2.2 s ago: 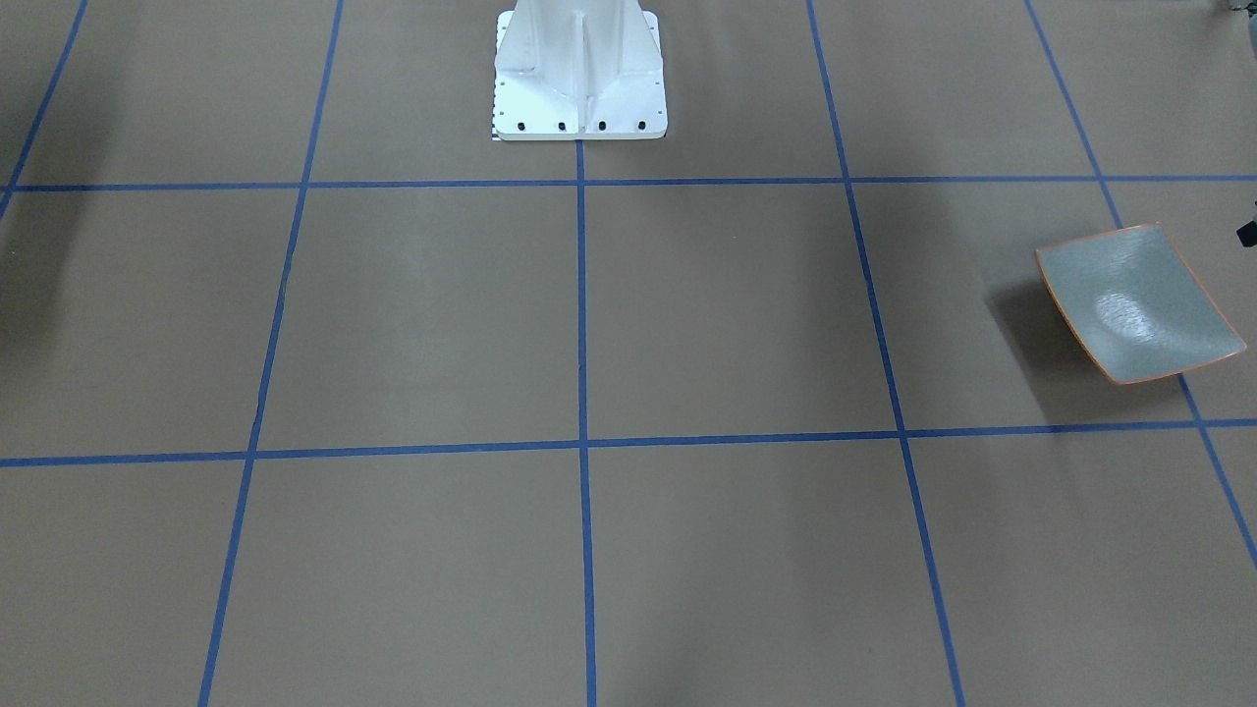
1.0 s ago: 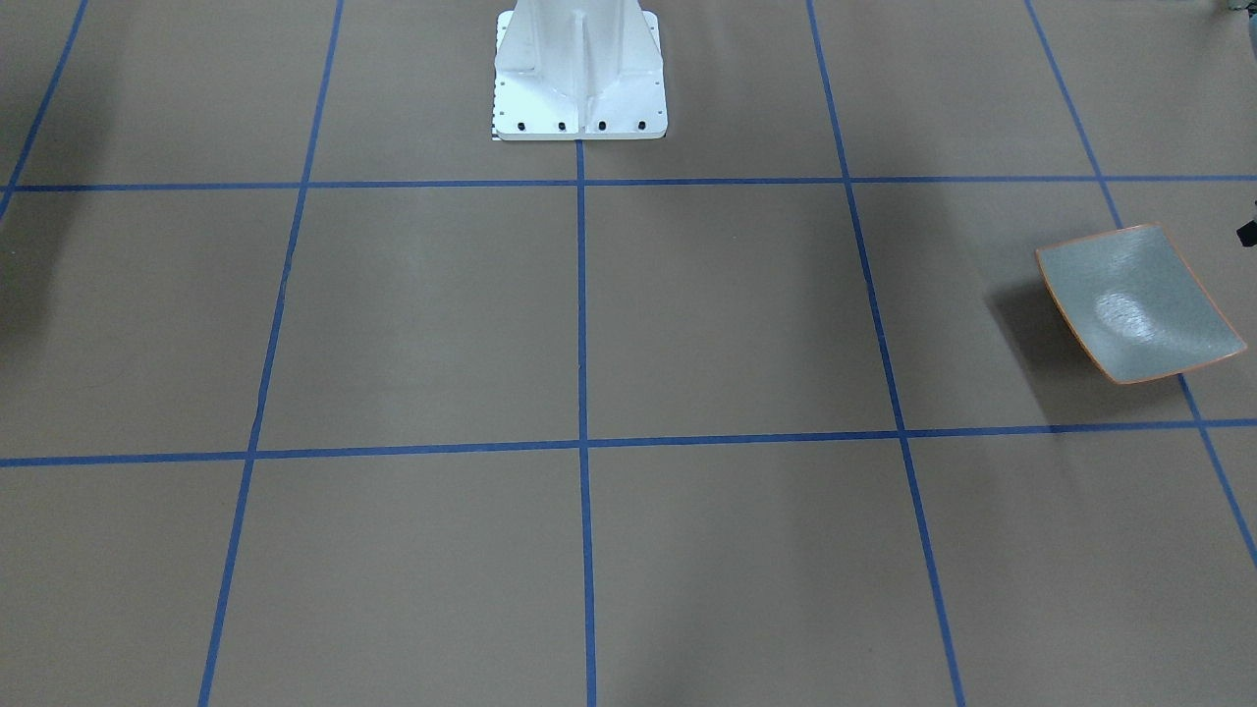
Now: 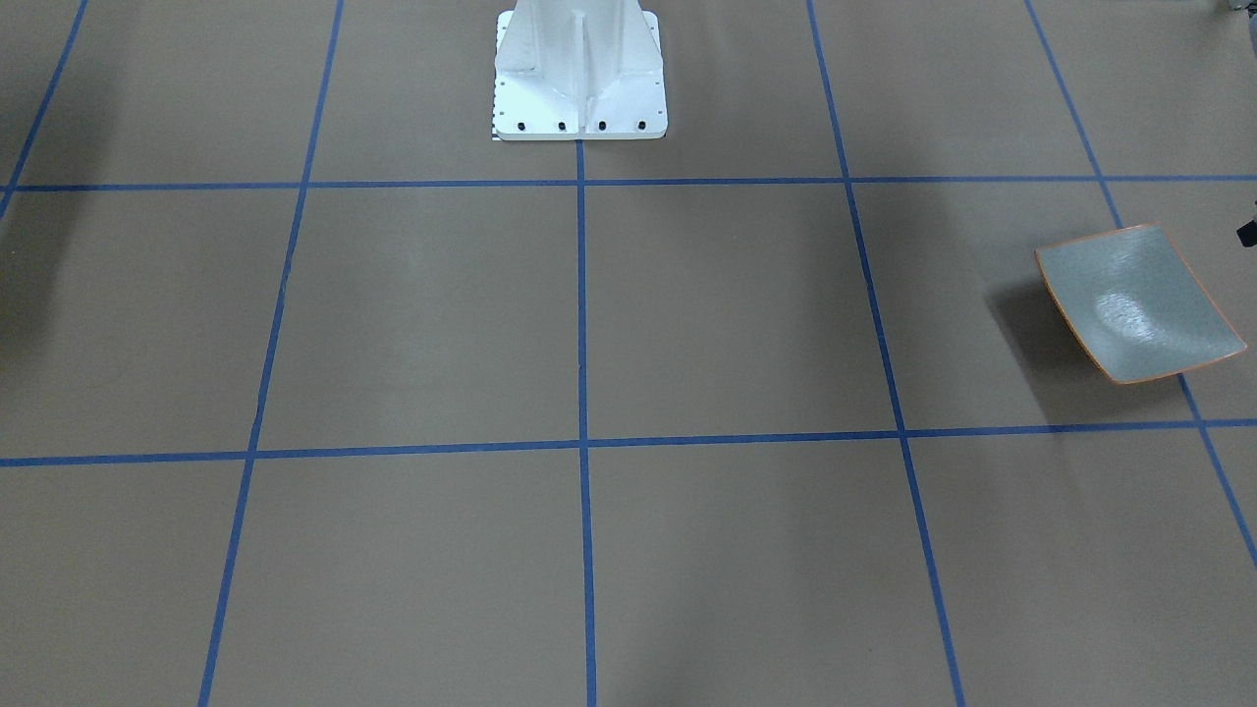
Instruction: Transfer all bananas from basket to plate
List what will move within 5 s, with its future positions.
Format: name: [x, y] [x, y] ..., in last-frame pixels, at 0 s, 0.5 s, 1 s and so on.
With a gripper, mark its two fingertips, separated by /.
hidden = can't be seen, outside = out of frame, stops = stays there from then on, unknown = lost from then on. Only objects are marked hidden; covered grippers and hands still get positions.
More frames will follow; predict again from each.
yellow banana: hidden hidden hidden hidden [327, 366] [434, 324] [484, 290] [518, 261] [542, 238] [548, 228] [553, 220]
robot's left gripper: outside/[1243, 241] outside/[1242, 246] outside/[1188, 272] [1120, 311]/[1052, 300] [947, 321]/[881, 314] [851, 343]/[790, 326] [765, 326]/[705, 312] [677, 277]/[629, 264] [651, 250]/[608, 231] [625, 245]/[582, 223] [613, 237]/[572, 211]
robot's right gripper: outside outside outside [155, 347]/[112, 356] [380, 307]/[341, 317] [469, 268]/[434, 280] [515, 234]/[482, 248] [559, 196]/[528, 216] [573, 173]/[543, 196] [579, 158]/[549, 182] [581, 155]/[552, 179]

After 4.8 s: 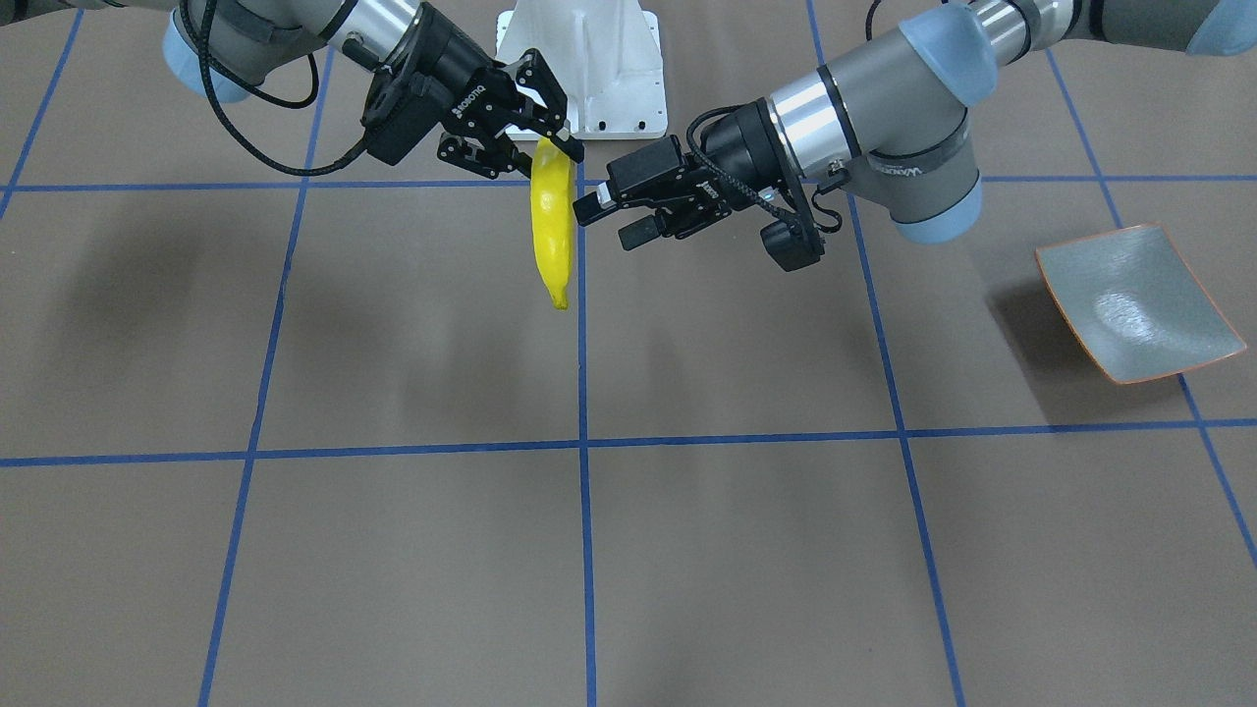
yellow banana: [552, 222] [555, 218] [557, 214] [560, 210] [560, 206] [574, 210] [710, 245] [915, 290] [1054, 313] [1146, 326] [1168, 298]
robot's left gripper: [619, 241]/[578, 217] [604, 232]/[563, 205] [580, 225]/[537, 197] [569, 223]/[529, 198] [550, 222]/[530, 210] [554, 224]/[535, 213] [676, 266]/[657, 258] [914, 320]/[899, 317] [1058, 339]/[1040, 340] [1145, 352]/[1120, 356] [1190, 305]/[1163, 314]
robot's right gripper: [580, 156]/[551, 180] [582, 153]/[553, 177] [584, 149]/[555, 174] [587, 143]/[558, 169] [587, 142]/[559, 168] [577, 113]/[522, 169] [490, 145]/[437, 192] [392, 201]/[338, 233] [356, 229]/[303, 254] [353, 246]/[300, 267] [356, 252]/[302, 273]

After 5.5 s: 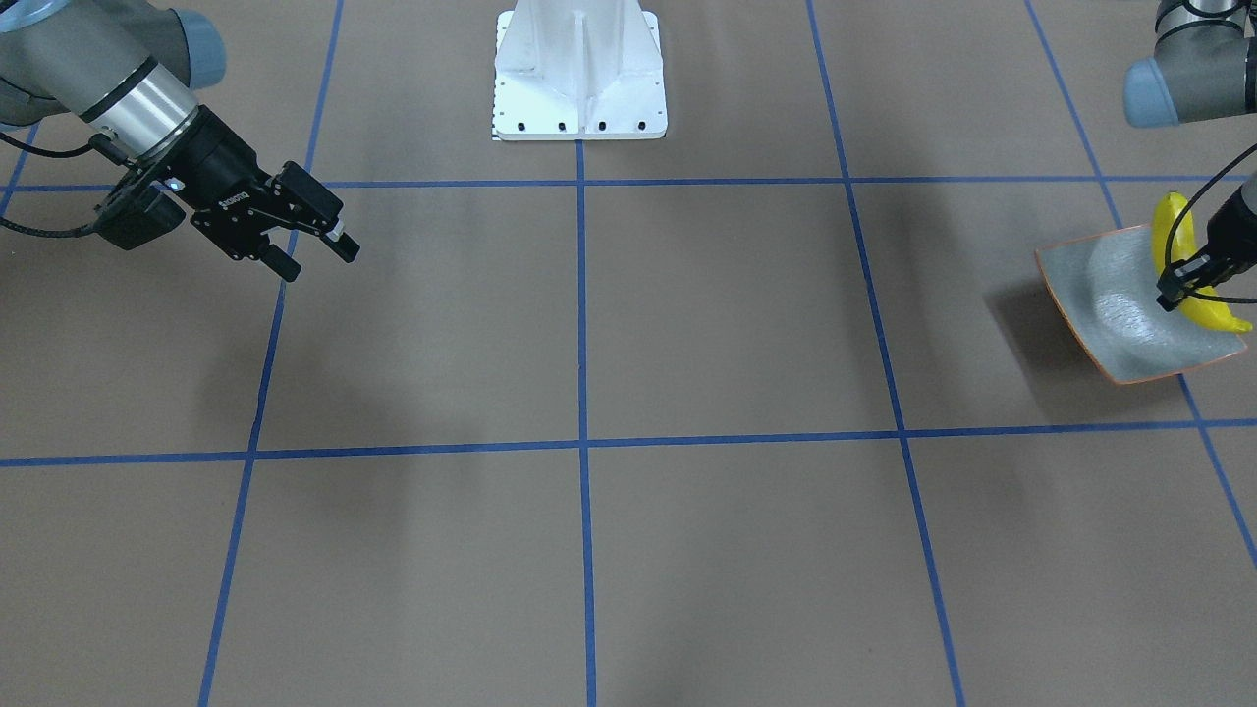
yellow banana: [1186, 271] [1170, 283] [1154, 294] [1144, 301] stops
robot's left gripper: [1191, 295]/[1164, 306] [1176, 303]/[1150, 313] [1170, 305]/[1143, 315] [1176, 308]/[1134, 323] [1178, 309]/[1116, 328] [1156, 312]/[1093, 326] [1154, 315]/[1090, 329] [1152, 318]/[1089, 333] [1142, 318]/[1081, 334] stops
robot's right gripper: [354, 257]/[300, 276] [350, 259]/[296, 277] [342, 262]/[288, 279] [304, 272]/[251, 284] [174, 282]/[119, 292] outside outside outside outside outside outside

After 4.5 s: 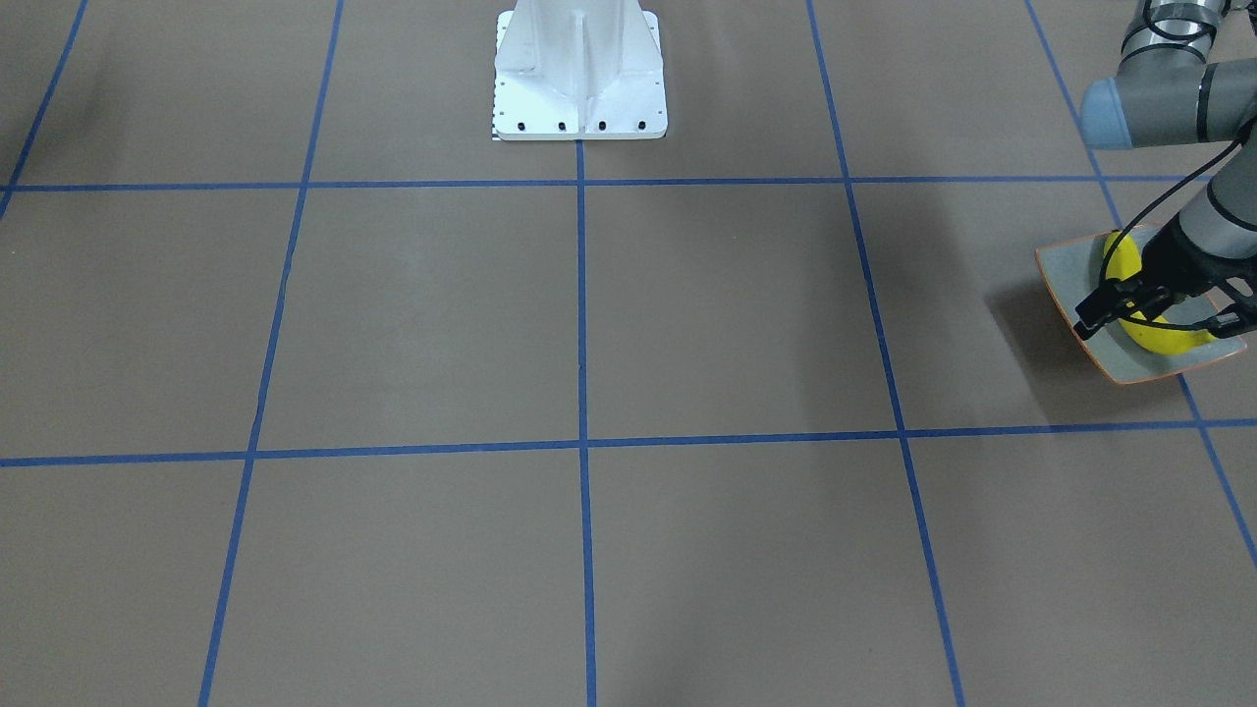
robot's left gripper: [1141, 317]/[1080, 334] [1142, 318]/[1080, 334] [1142, 318]/[1080, 334] [1142, 319]/[1080, 336] [1142, 320]/[1080, 336] [1142, 320]/[1080, 336] [1142, 320]/[1080, 336] [1139, 321]/[1077, 337] [1108, 350]/[1046, 366] [969, 365]/[908, 377] [838, 348]/[774, 359]
robot's right gripper: outside outside outside outside outside outside outside outside outside outside [63, 360]/[33, 368]

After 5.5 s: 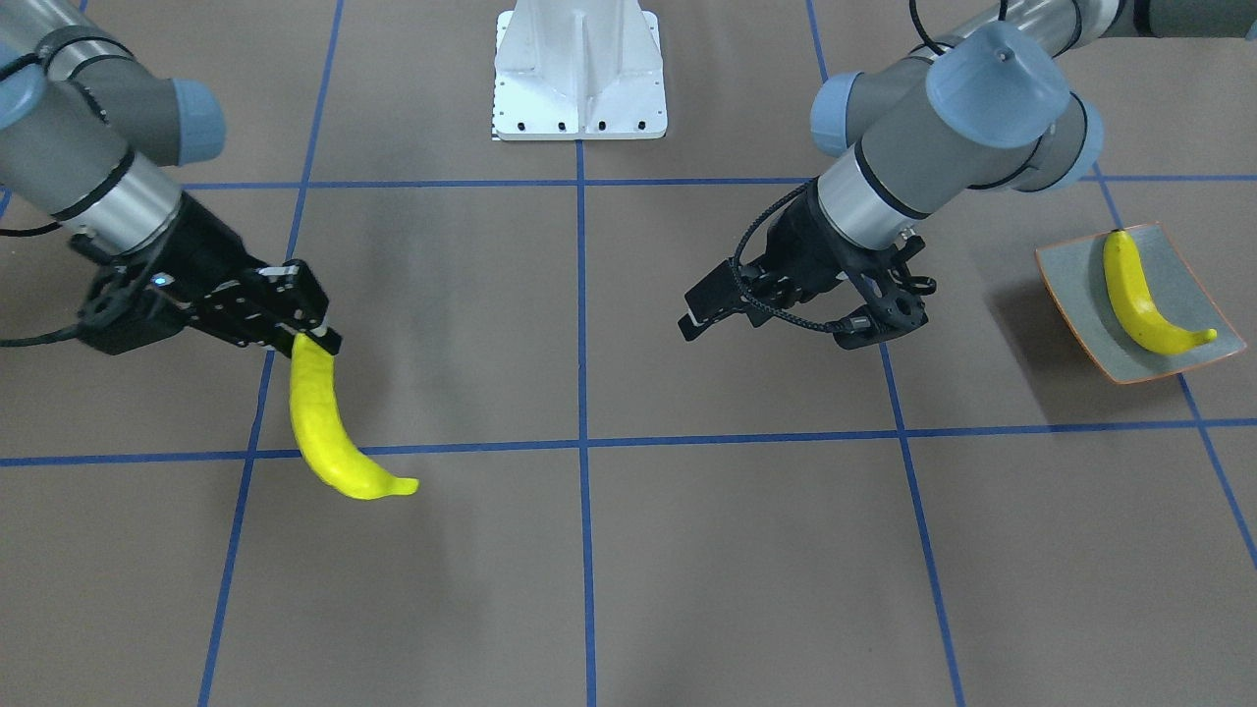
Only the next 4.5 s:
yellow banana: [328, 430] [444, 378] [552, 328] [574, 310] [596, 293] [610, 283] [618, 279] [619, 279] [627, 279] [732, 279]
robot's left gripper: [750, 321]/[688, 332] [692, 303]/[629, 316] [653, 293]/[593, 311] [642, 297]/[584, 317] [653, 279]/[598, 299] [666, 292]/[612, 313] [655, 295]/[604, 314] [630, 301]/[607, 309] [635, 301]/[613, 310] [735, 301]/[713, 307]
robot's right gripper: [335, 347]/[306, 356] [493, 290]/[465, 300] [554, 257]/[526, 268] [579, 238]/[550, 250] [591, 228]/[562, 240] [605, 219]/[574, 231] [616, 213]/[585, 225] [617, 212]/[585, 224] [615, 185]/[546, 214] [533, 208]/[463, 231]

